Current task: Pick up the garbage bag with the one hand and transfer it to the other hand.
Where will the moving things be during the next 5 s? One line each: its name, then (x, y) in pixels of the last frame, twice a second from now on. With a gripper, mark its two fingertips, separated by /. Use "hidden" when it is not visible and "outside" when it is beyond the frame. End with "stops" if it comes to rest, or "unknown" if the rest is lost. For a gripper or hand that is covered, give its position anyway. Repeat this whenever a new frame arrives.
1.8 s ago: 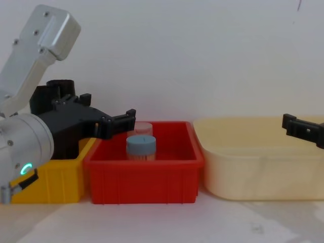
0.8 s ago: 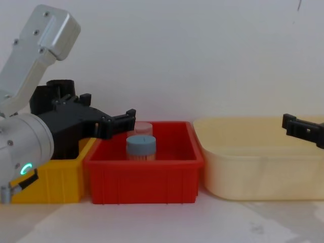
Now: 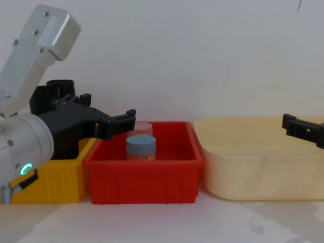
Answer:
left gripper: (132, 118)/(87, 100) (132, 118)/(87, 100) (126, 109)/(82, 92) (115, 100)/(72, 84) (85, 99)/(48, 87) (56, 97)/(24, 90) (34, 97)/(7, 94) (43, 103)/(17, 100) (51, 107)/(26, 103) (68, 104)/(45, 100) (76, 102)/(56, 99)
right gripper: (285, 121)/(323, 125) (285, 121)/(323, 125) (279, 115)/(321, 116) (268, 107)/(311, 106) (247, 95)/(276, 95) (225, 83)/(242, 83) (207, 72)/(214, 73) (206, 68)/(212, 68) (206, 64)/(212, 65) (206, 63)/(213, 64) (200, 64)/(210, 65)

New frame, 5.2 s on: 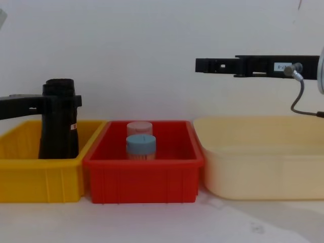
right gripper: (197, 65)/(208, 66) (181, 73)/(193, 73) (149, 97)/(157, 98) (133, 110)/(140, 111) (118, 123)/(123, 125) (118, 132)/(123, 134) (121, 140)/(127, 142) (122, 142)/(127, 144) stops

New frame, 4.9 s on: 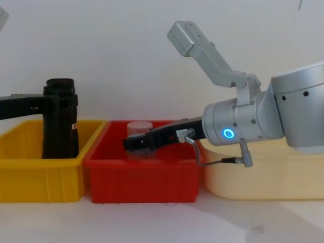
black garbage bag roll: (58, 134) (58, 134) (61, 117) (69, 72) (76, 28) (134, 24) (185, 21) (225, 19) (264, 18) (267, 18) (267, 18)
blue-lidded toothpick jar: (141, 160) (141, 160) (152, 142) (178, 98) (204, 54) (251, 69) (276, 89) (267, 119) (257, 149) stops
right gripper: (124, 143)/(128, 145) (125, 143)/(128, 144) (137, 123)/(140, 124) (165, 74)/(168, 75) (192, 26)/(195, 26) (241, 42)/(244, 42) (270, 47)/(273, 47) (267, 35)/(272, 36) (264, 23)/(271, 24) (255, 2)/(261, 1) (244, 11)/(250, 11)

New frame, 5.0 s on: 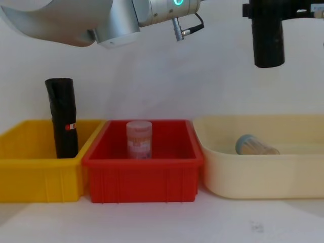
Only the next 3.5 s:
black garbage bag roll: (267, 18) (268, 17) (269, 16) (270, 16) (273, 15) (287, 12) (317, 35) (323, 130)
right gripper: (244, 11)/(250, 11) (245, 14)/(250, 14) (245, 17)/(250, 18) (246, 18)/(250, 19) (248, 17)/(252, 18) (263, 14)/(266, 15) (294, 14)/(298, 15) (302, 16)/(306, 16)

